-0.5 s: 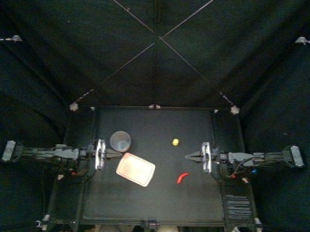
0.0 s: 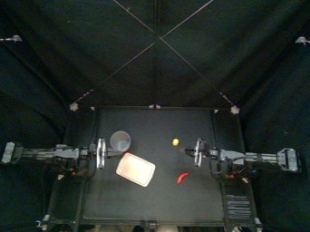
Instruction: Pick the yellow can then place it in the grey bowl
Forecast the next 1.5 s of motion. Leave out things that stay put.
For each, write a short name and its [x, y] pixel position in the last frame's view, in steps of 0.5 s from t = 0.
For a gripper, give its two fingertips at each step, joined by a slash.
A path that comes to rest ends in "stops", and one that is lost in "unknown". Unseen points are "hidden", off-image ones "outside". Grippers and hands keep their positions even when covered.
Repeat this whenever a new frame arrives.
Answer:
right gripper: [180, 149]/[180, 151] [183, 139]/[180, 149] [178, 138]/[173, 146] [178, 139]/[173, 145]

